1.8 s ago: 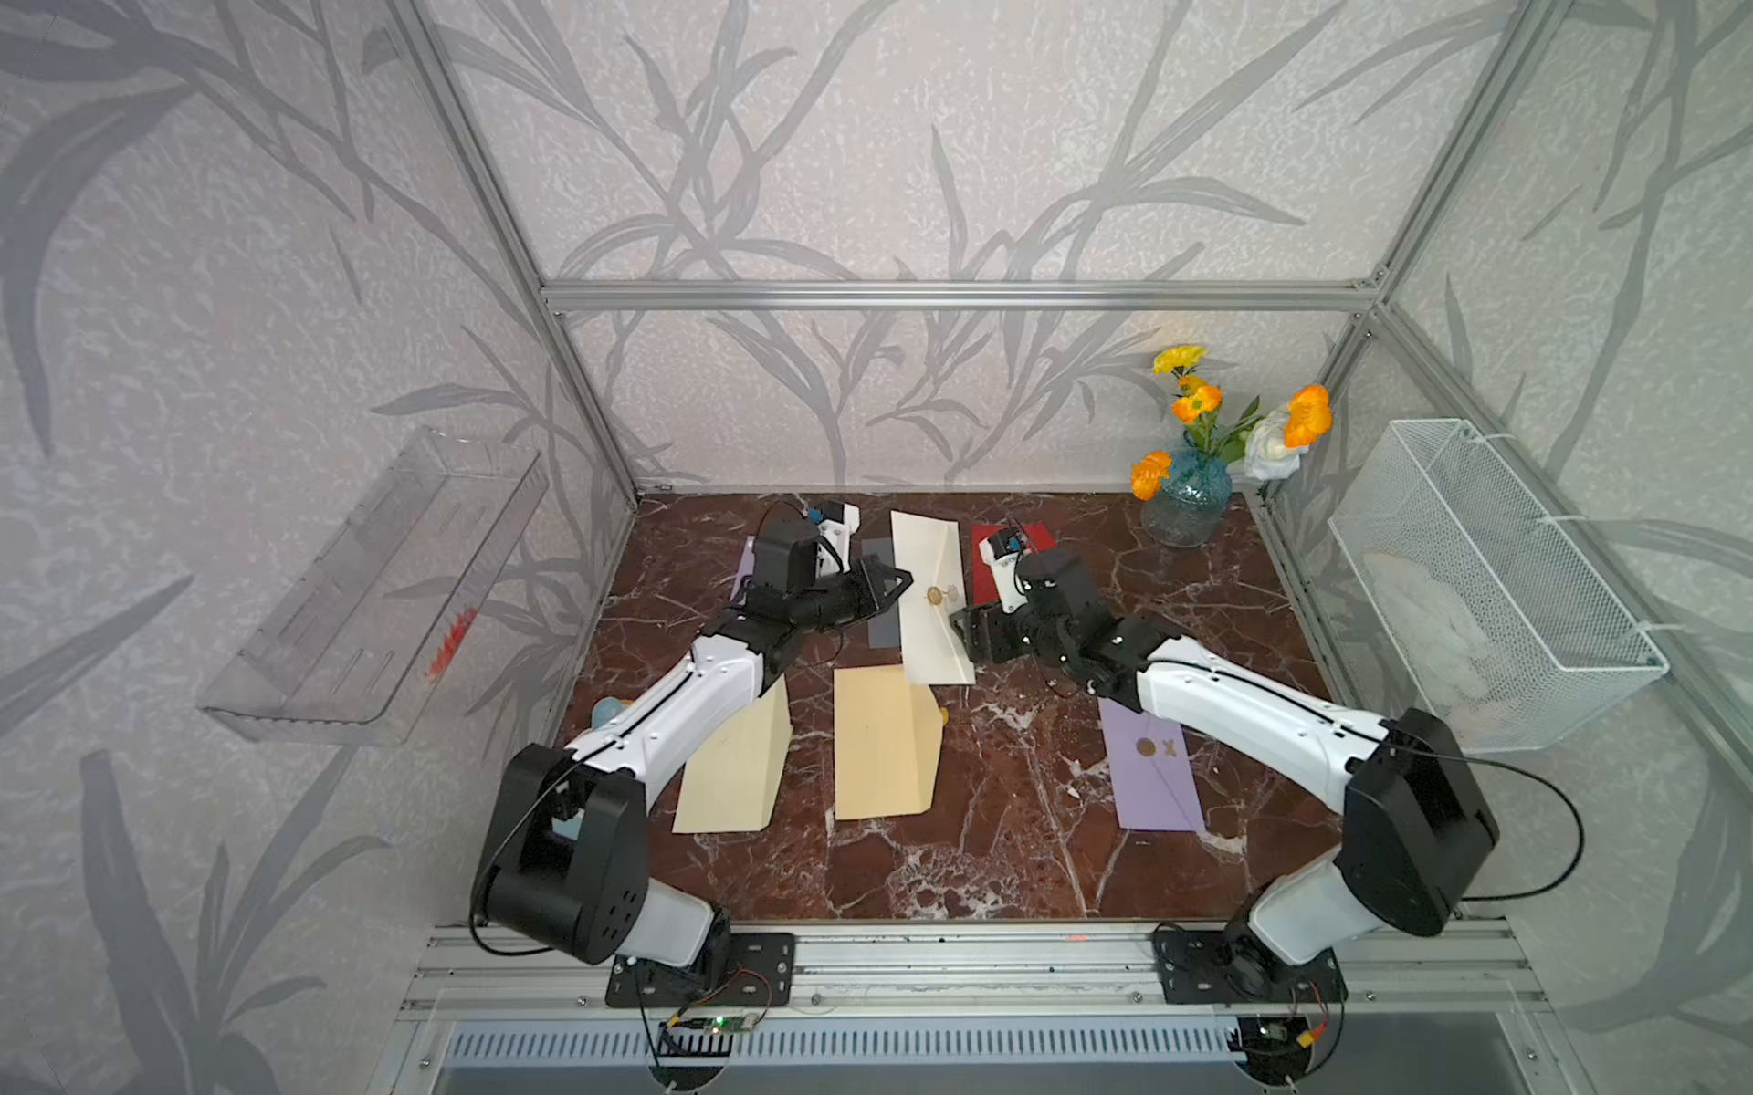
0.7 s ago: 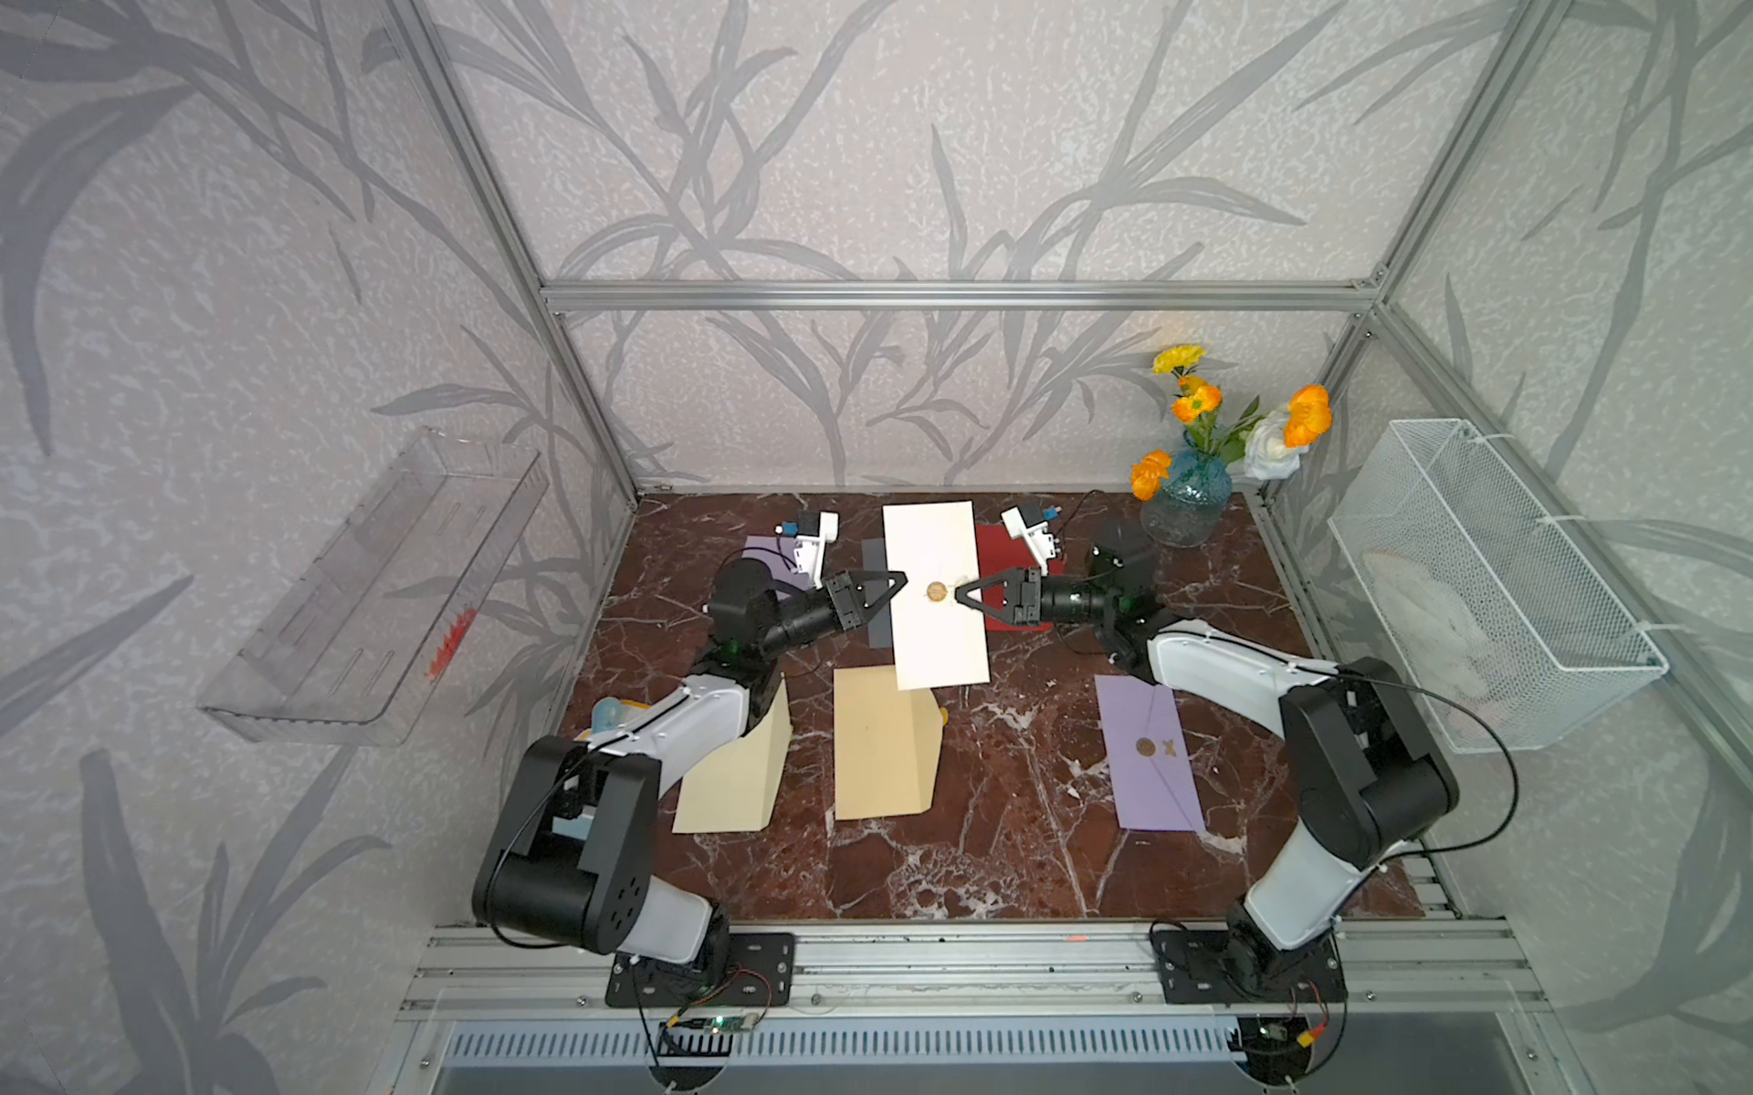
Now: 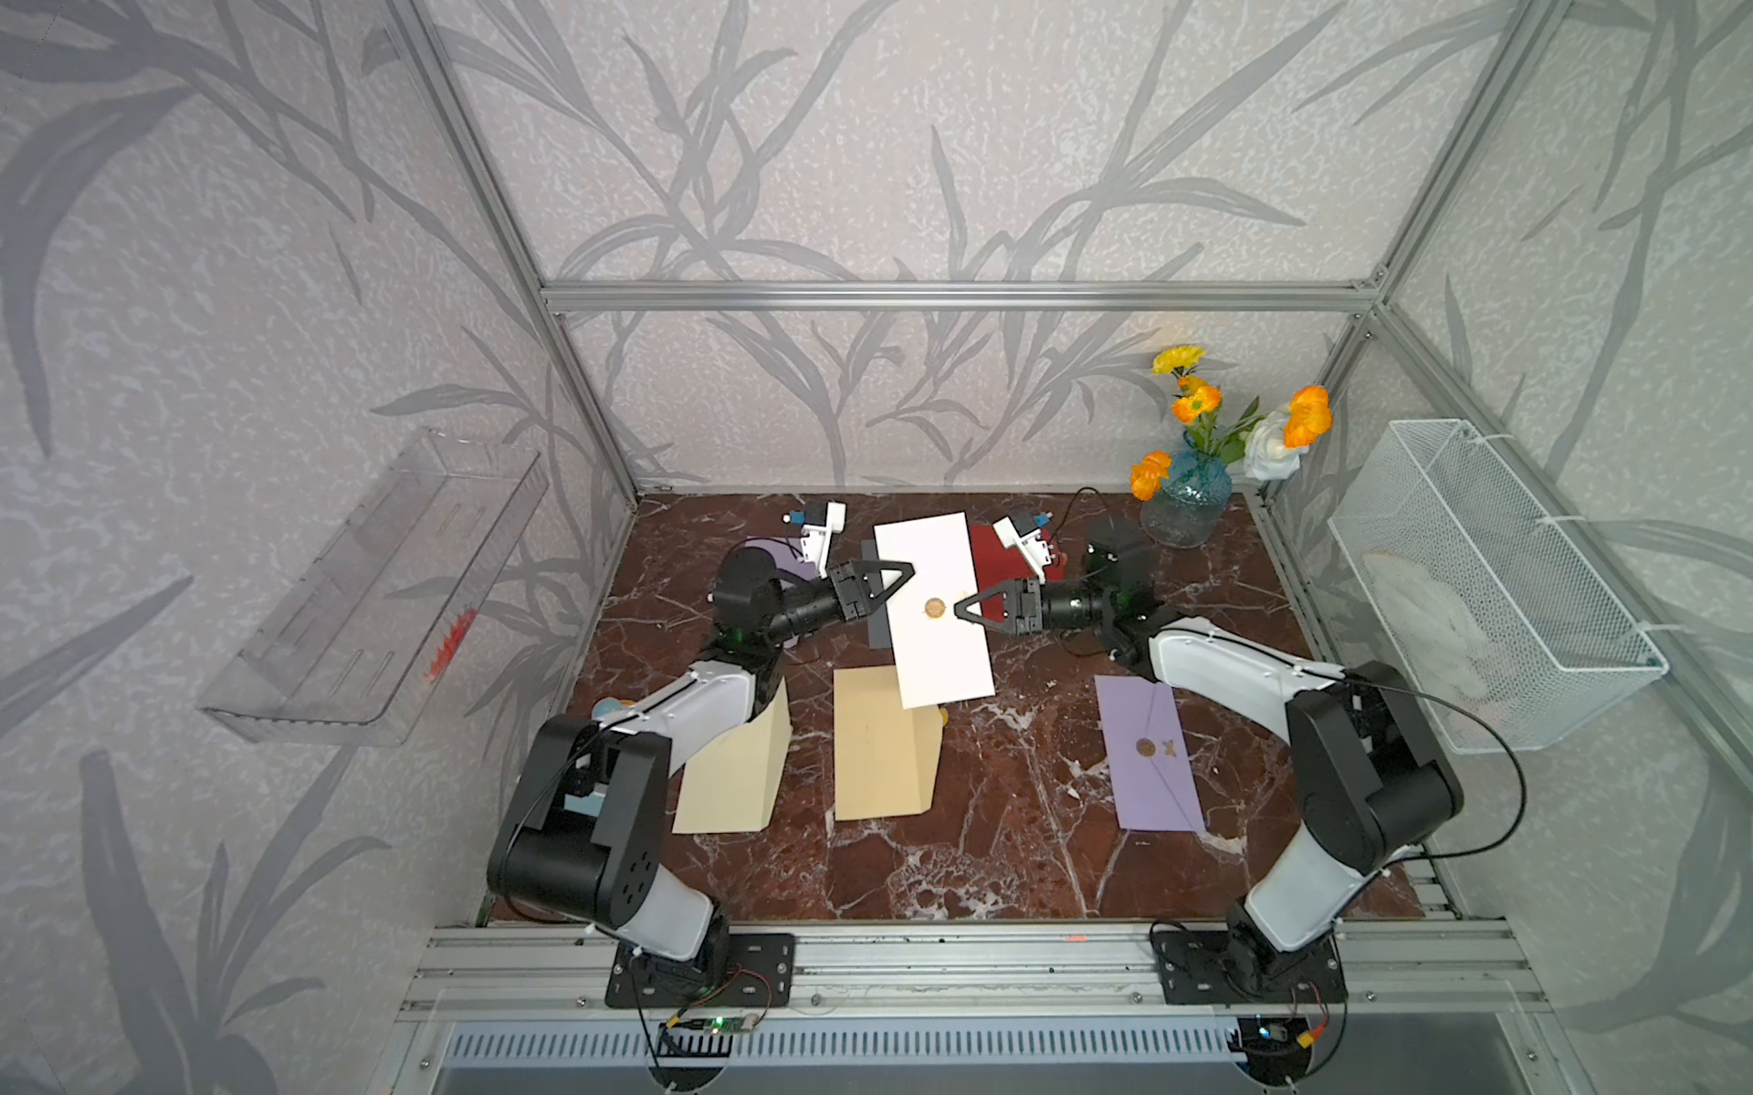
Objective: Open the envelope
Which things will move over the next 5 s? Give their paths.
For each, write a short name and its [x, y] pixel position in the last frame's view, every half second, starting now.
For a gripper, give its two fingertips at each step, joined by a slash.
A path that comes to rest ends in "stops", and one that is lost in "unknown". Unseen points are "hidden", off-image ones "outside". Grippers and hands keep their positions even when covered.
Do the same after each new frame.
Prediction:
white envelope with seal: [934, 610] [934, 616] [920, 612] [907, 609] [893, 605] [886, 607] [887, 602] [892, 599] [899, 606] [907, 615] [915, 624]
robot's right gripper: [956, 613]/[956, 613] [953, 618]/[953, 618] [946, 620]/[962, 609] [937, 656]/[969, 624] [929, 656]/[963, 624] [930, 650]/[965, 619] [934, 638]/[968, 609] [932, 615]/[966, 587] [927, 607]/[964, 577] [938, 588]/[978, 560] [961, 593]/[1003, 567]

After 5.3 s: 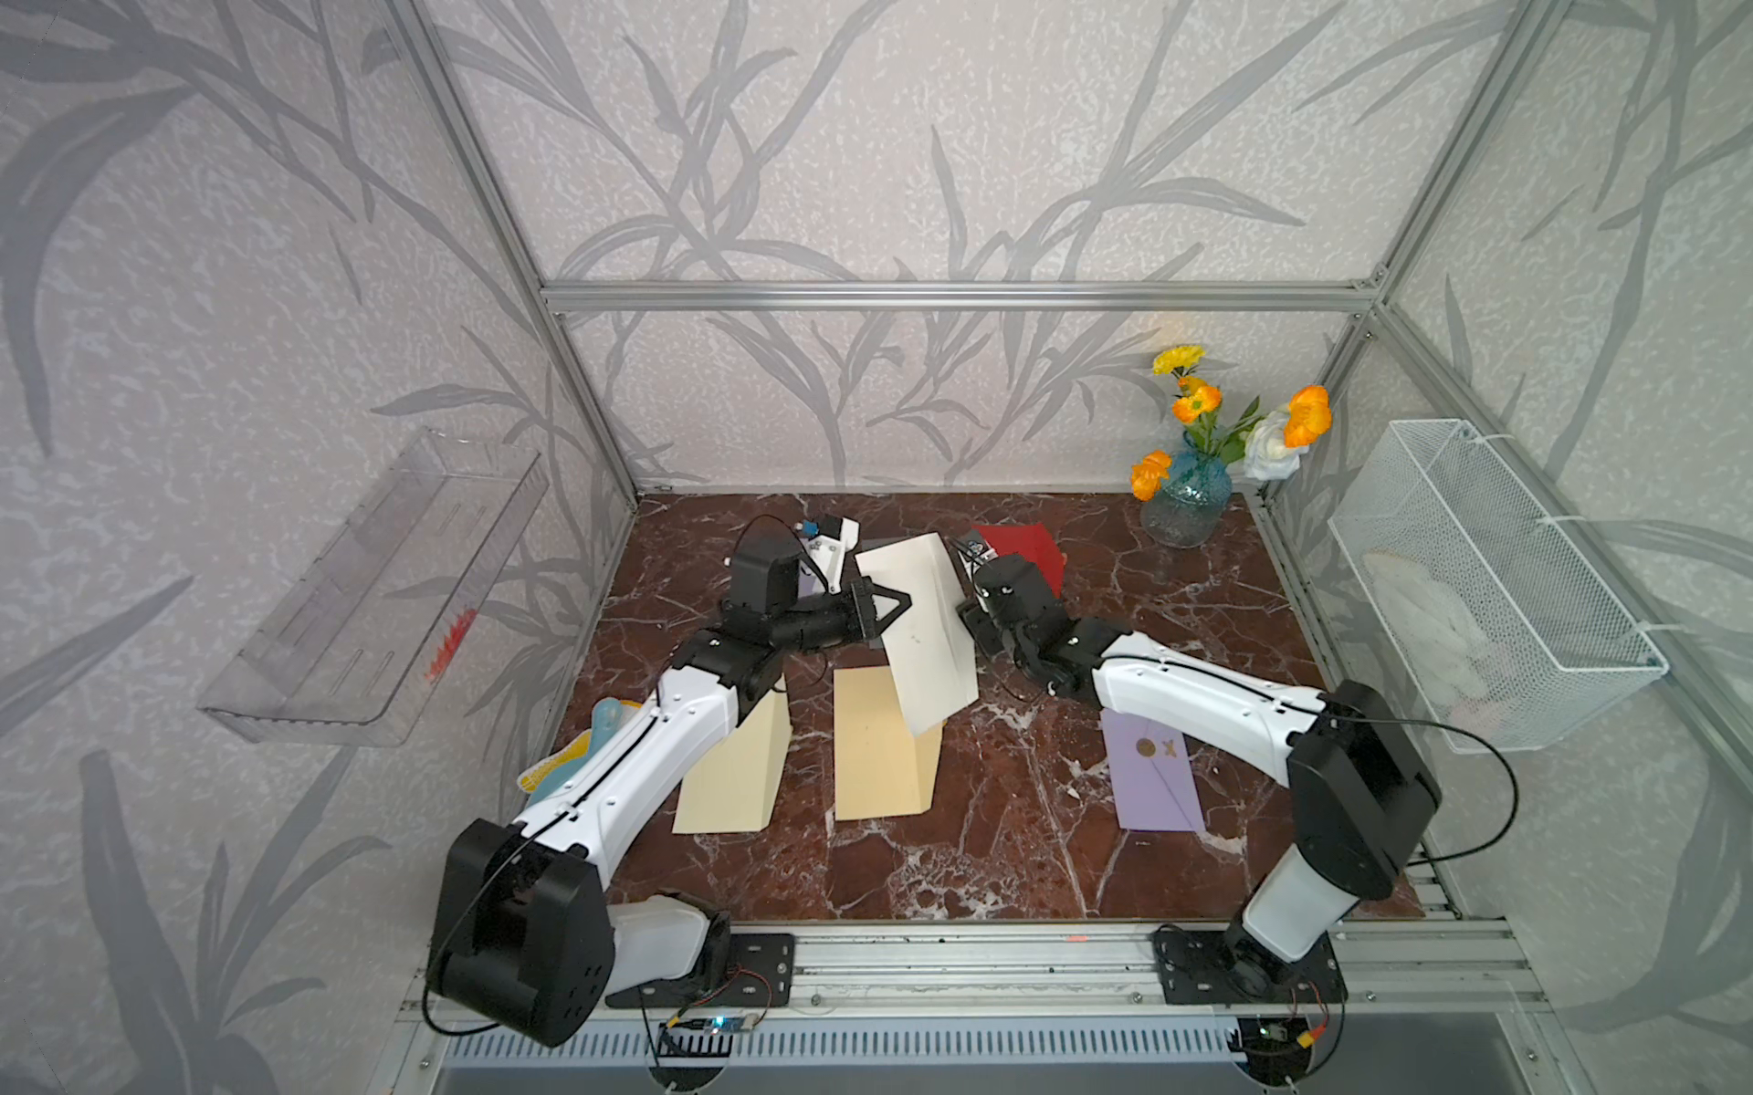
white envelope with seal: [920, 630] [934, 630] [965, 647] [1021, 690] [1046, 709] [1041, 717] stops
robot's left gripper: [908, 601]/[909, 601] [922, 593]/[922, 593] [939, 604]/[940, 604] [1007, 651]/[1008, 651] [1021, 673]/[1022, 673] [1008, 682]/[1017, 678] [971, 683]/[994, 674] [947, 661]/[974, 653] [1019, 647]/[1046, 644] [1067, 734]/[1093, 737] [1082, 780]/[1110, 776]
robot's right gripper: [967, 597]/[1009, 573] [965, 605]/[1005, 587] [1040, 578]/[1091, 569] [1067, 584]/[1121, 576] [1072, 586]/[1127, 579] [1073, 585]/[1128, 578] [1073, 588]/[1128, 581] [1082, 595]/[1136, 592] [1134, 664]/[1182, 678] [1133, 716]/[1175, 741] [1118, 690]/[1150, 719]

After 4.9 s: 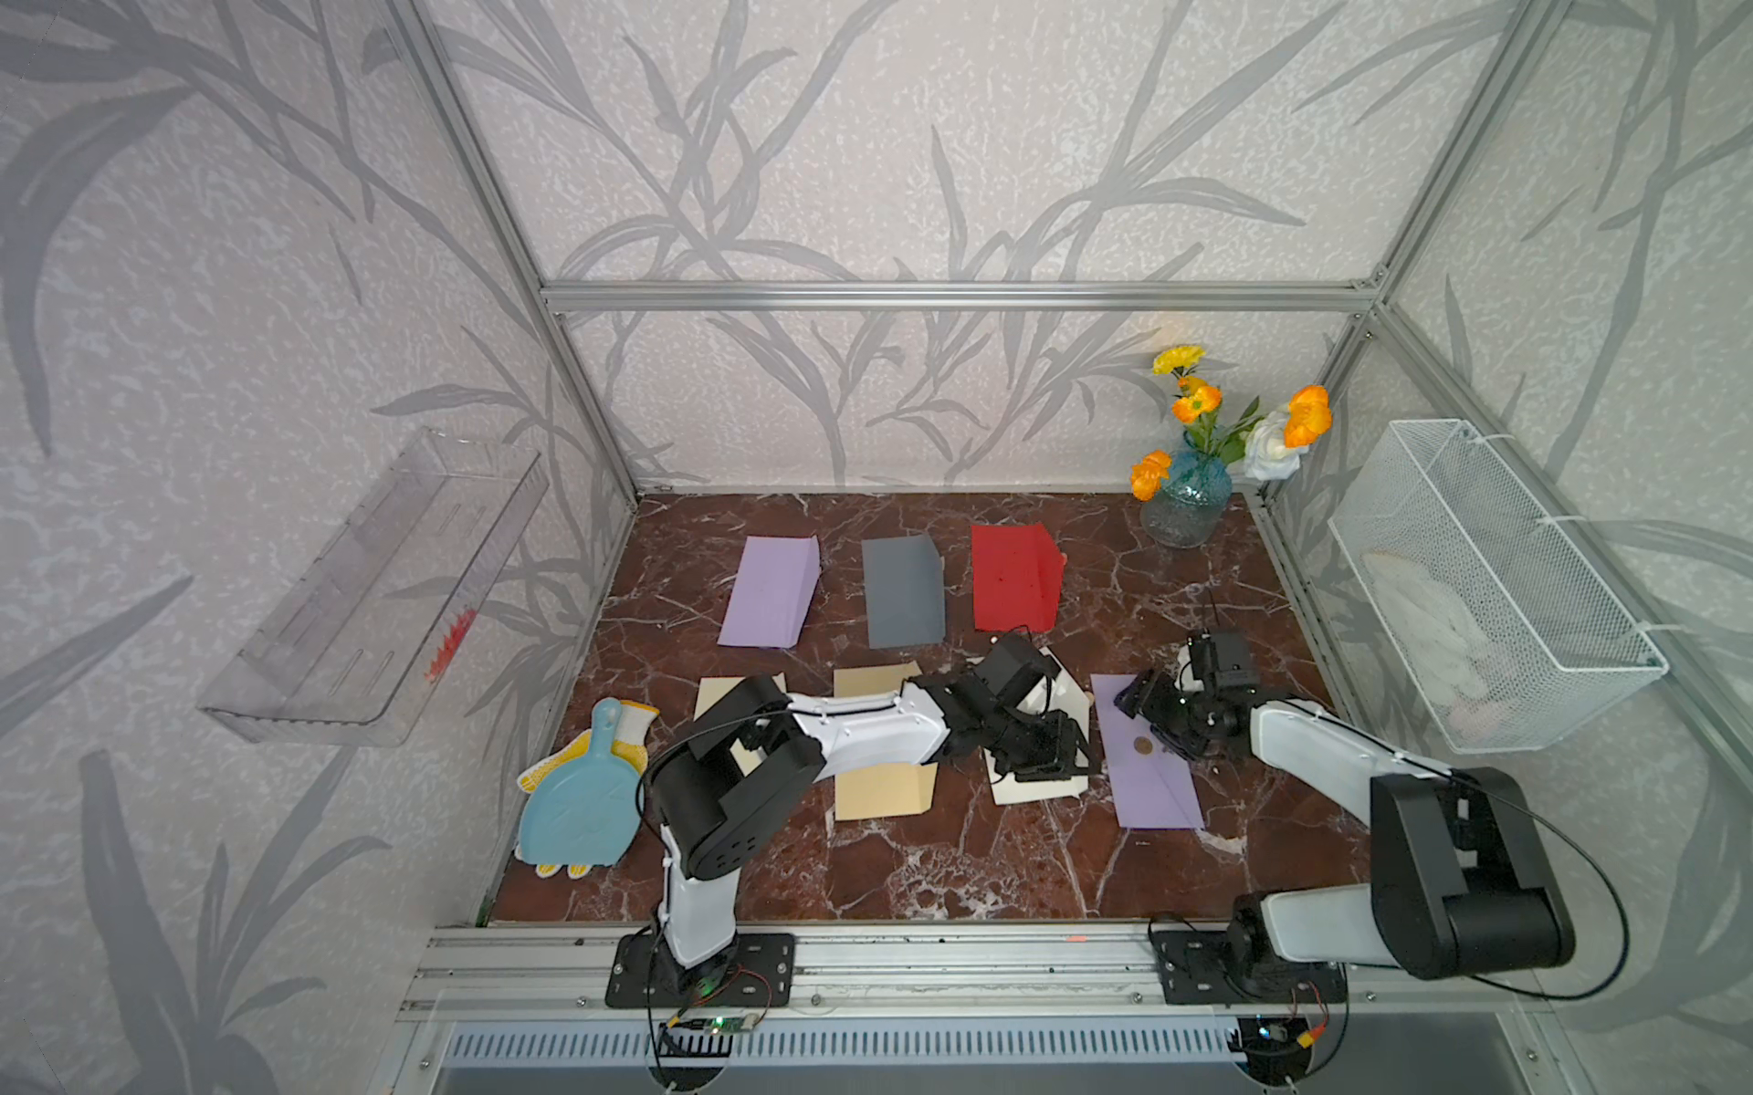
lavender envelope with seal: [1145, 750] [1145, 728] [1153, 758] [1150, 758] [1148, 758] [1148, 758] [1151, 759] [1156, 760] [1158, 756] [1142, 729] [1058, 609]
robot's left gripper: [1073, 774]/[1099, 770] [1096, 783]/[1126, 777] [1103, 793]/[1133, 788] [1087, 799]/[1118, 792] [1084, 799]/[1115, 791] [1087, 805]/[1118, 796] [1105, 806]/[1135, 796] [1132, 795]/[1160, 785] [1152, 788]/[1154, 788] [1150, 774]/[1151, 774] [1069, 637]/[1070, 637]
robot's right gripper: [1115, 698]/[1149, 726] [1126, 676]/[1150, 707] [1158, 726]/[1185, 762] [1153, 732]/[1181, 766] [1150, 711]/[1178, 744] [1140, 706]/[1166, 738] [1139, 708]/[1165, 739] [1138, 710]/[1164, 740] [1138, 712]/[1164, 742] [1180, 654]/[1208, 679] [1170, 617]/[1197, 641]

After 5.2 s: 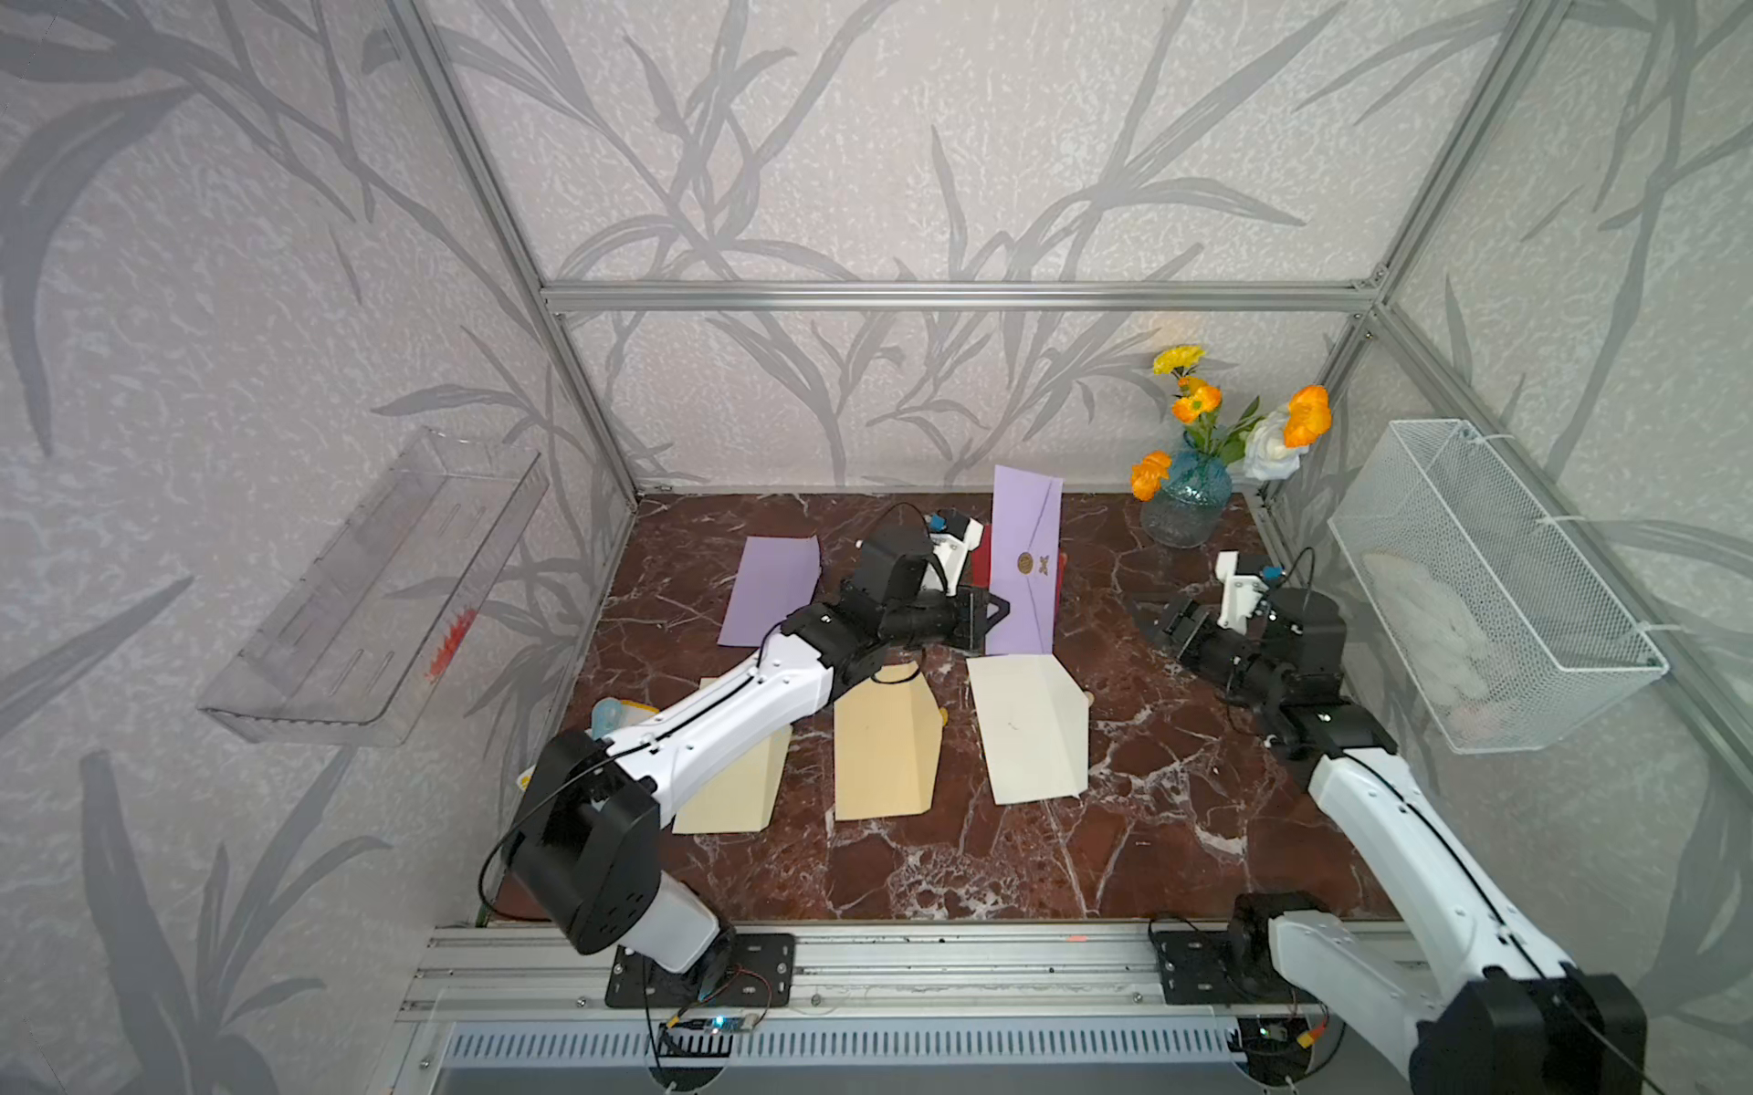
lavender envelope with seal: [1024, 561] [997, 538] [972, 519] [957, 512] [956, 515] [964, 528] [964, 539] [957, 553] [953, 562] stops
robot's left gripper: [1007, 609]/[1009, 609] [966, 582]/[967, 582] [955, 569]/[955, 569] [933, 559]/[934, 559] [940, 559]/[940, 559] [947, 573]/[947, 573] [933, 547]/[941, 545] [941, 527]/[945, 526] [945, 531]/[946, 531] [949, 541]/[949, 541] [936, 535]/[937, 534]
robot's right gripper: [1125, 601]/[1152, 618] [1030, 552]/[1046, 558] [1015, 534]/[1022, 536] [1014, 528]/[1021, 529] [984, 528]/[988, 525] [979, 534]/[979, 534] [978, 549]/[978, 549] [970, 564]/[970, 564] [967, 571]/[967, 571] [967, 573]/[970, 571] [964, 581]/[992, 557]

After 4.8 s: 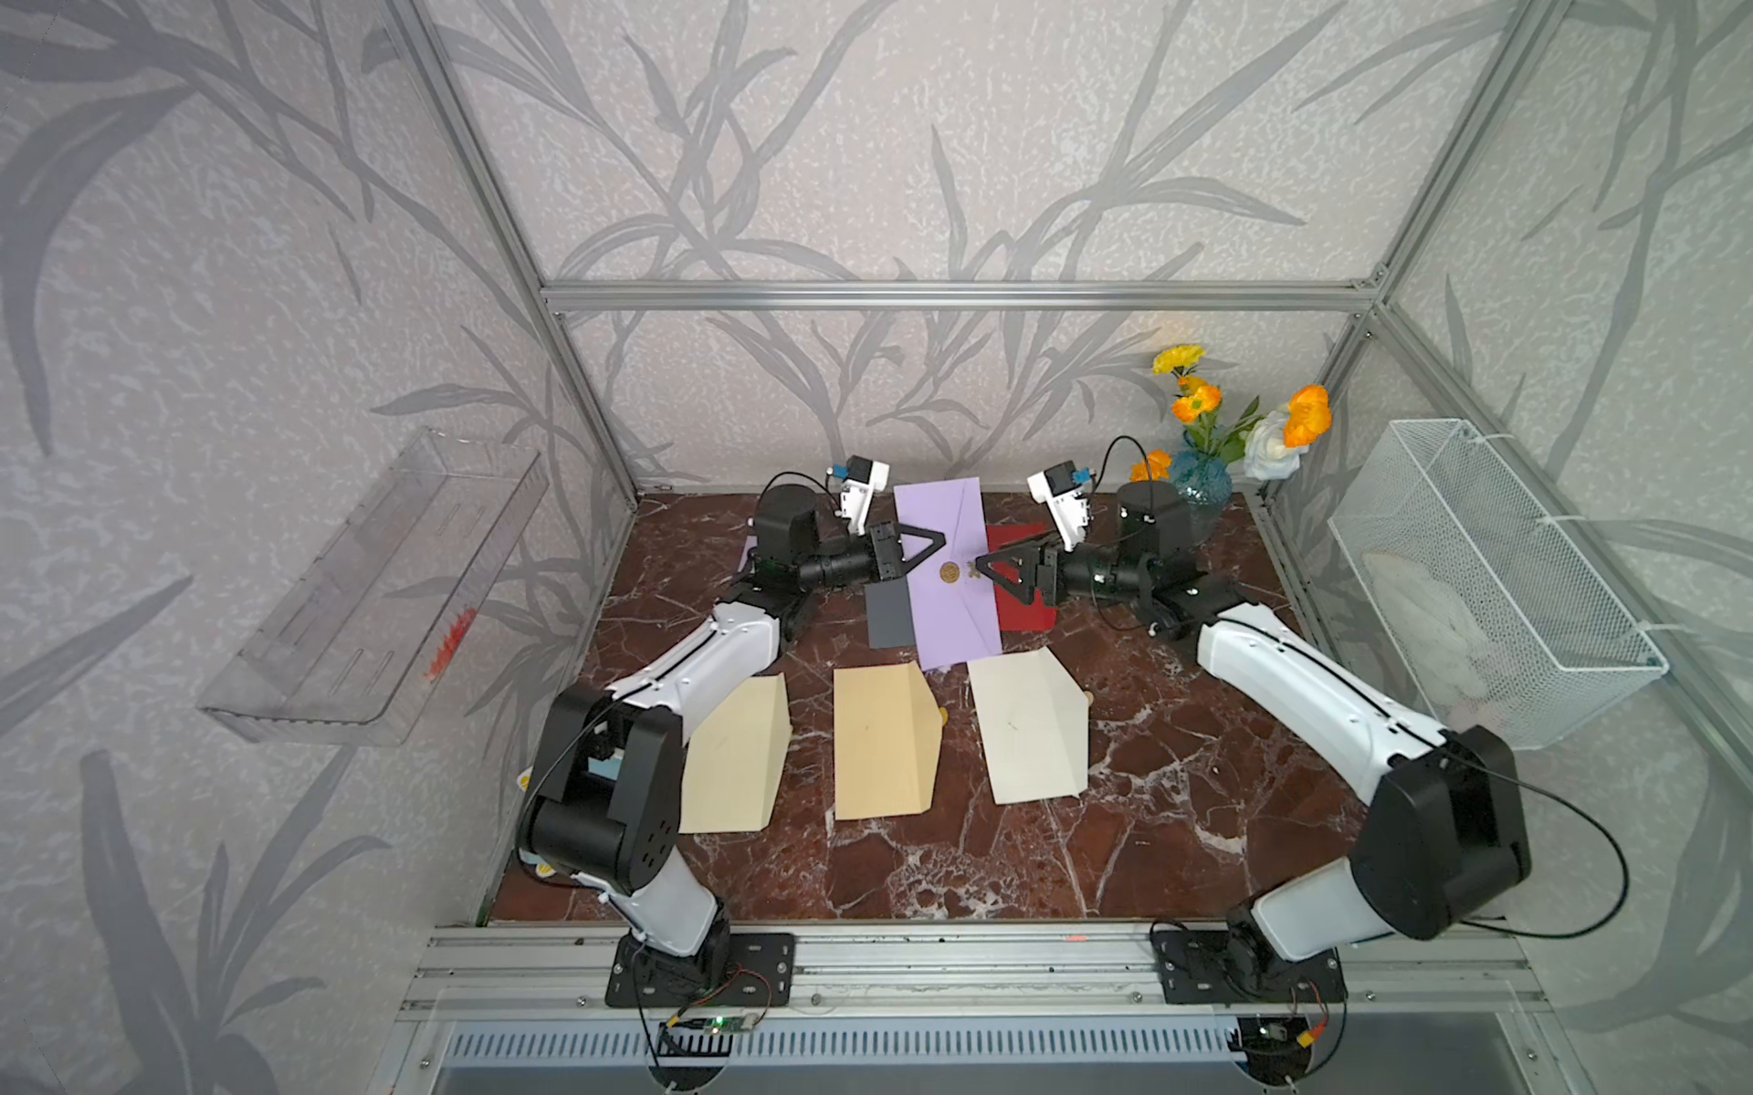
lavender envelope with seal: [948, 572] [934, 568] [920, 565] [915, 563] [912, 562] [909, 561] [910, 559] [912, 564] [912, 565] [913, 571] [919, 579]
robot's left gripper: [941, 539]/[942, 539] [926, 534]/[927, 534] [914, 529]/[915, 528] [910, 530]/[910, 529] [908, 531]/[909, 531] [908, 531]/[909, 530] [907, 532]/[908, 532] [910, 543]/[911, 543] stops
robot's right gripper: [975, 565]/[993, 553] [946, 609]/[980, 574] [935, 623]/[972, 588] [939, 611]/[977, 580] [947, 603]/[987, 575] [947, 596]/[987, 569] [949, 586]/[988, 559] stops

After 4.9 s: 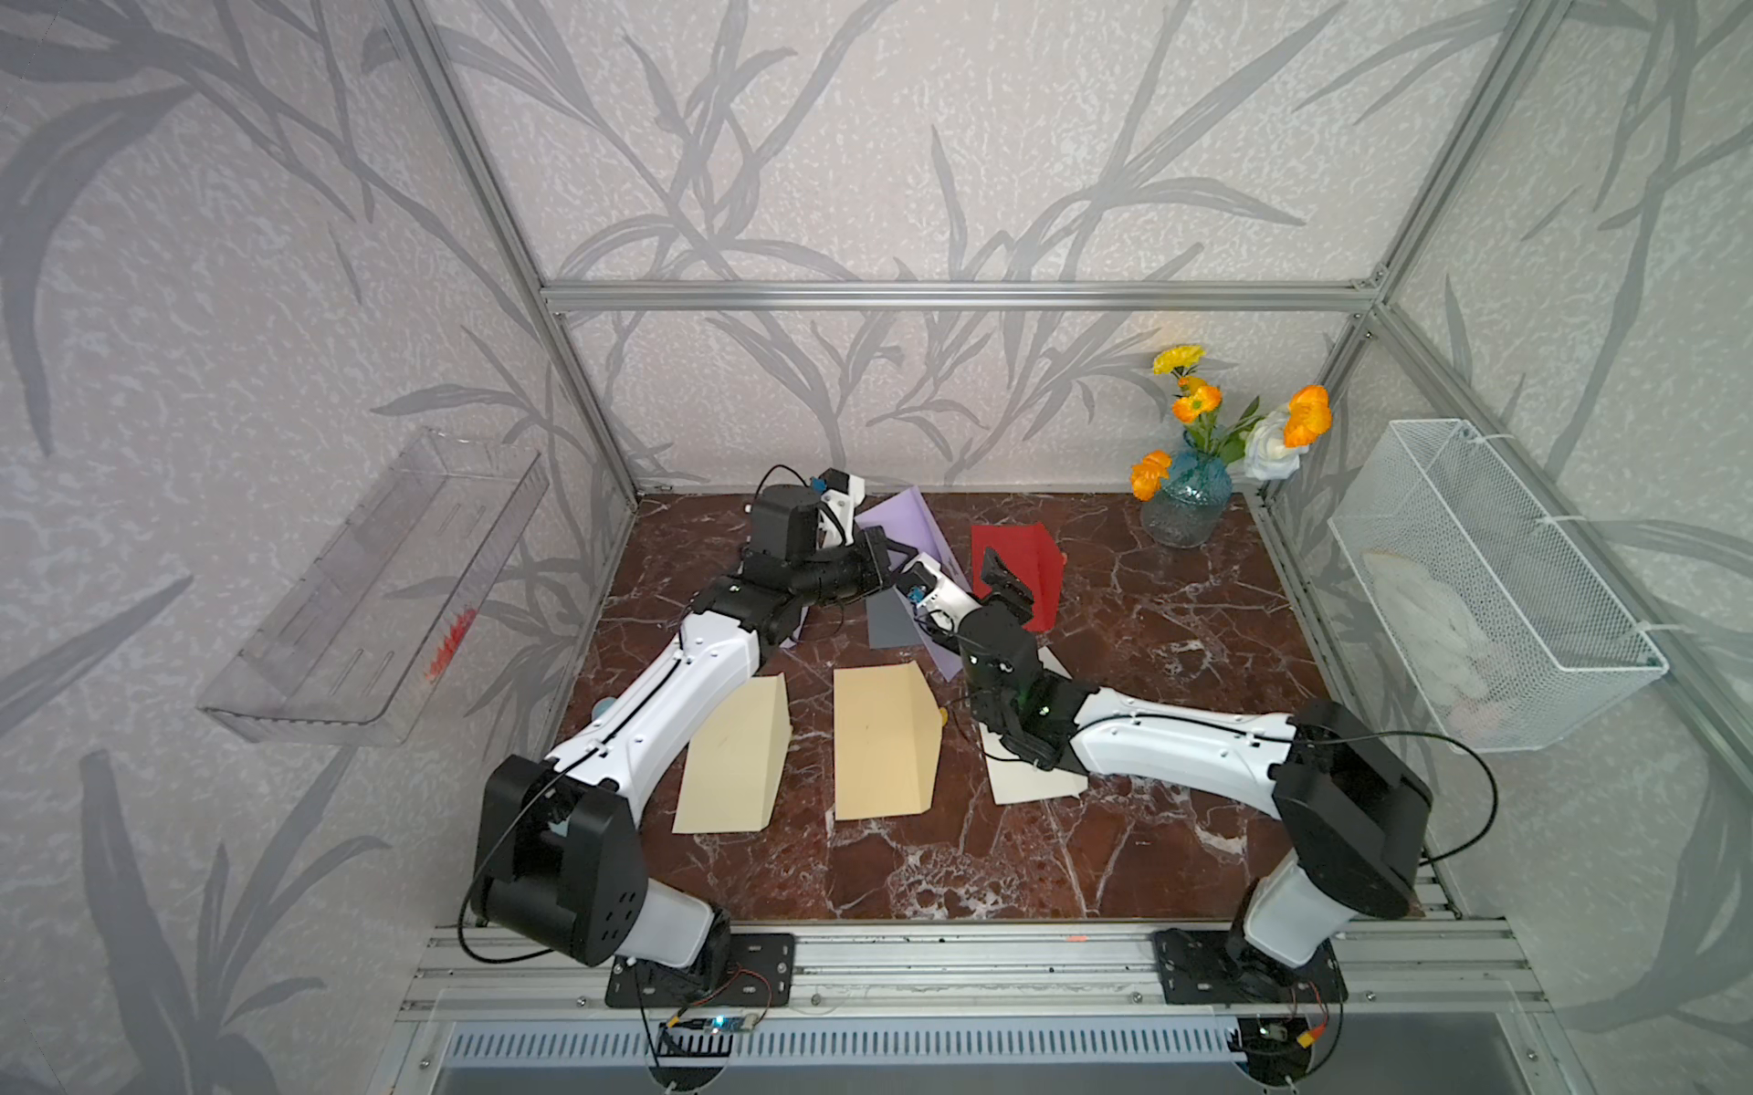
lavender envelope with seal: [918, 580] [929, 572] [938, 567] [949, 574] [955, 565] [965, 564] [960, 547] [956, 535] [964, 543] stops
robot's left gripper: [915, 555]/[916, 554] [914, 552]/[915, 552] [924, 546]/[925, 546] [936, 558]/[936, 558] [947, 553]/[947, 553] [939, 544]/[940, 544] [941, 522]/[941, 522] [933, 511]/[933, 510] [944, 522]/[944, 522] stops
robot's right gripper: [950, 577]/[990, 550] [981, 567]/[1026, 541] [996, 573]/[1045, 549] [1013, 571]/[1062, 555] [1001, 586]/[1047, 572] [1043, 570]/[1094, 562] [1040, 576]/[1088, 569] [1031, 571]/[1072, 561] [1020, 571]/[1044, 565] [1023, 561]/[1023, 561] [1026, 559]/[1026, 559]

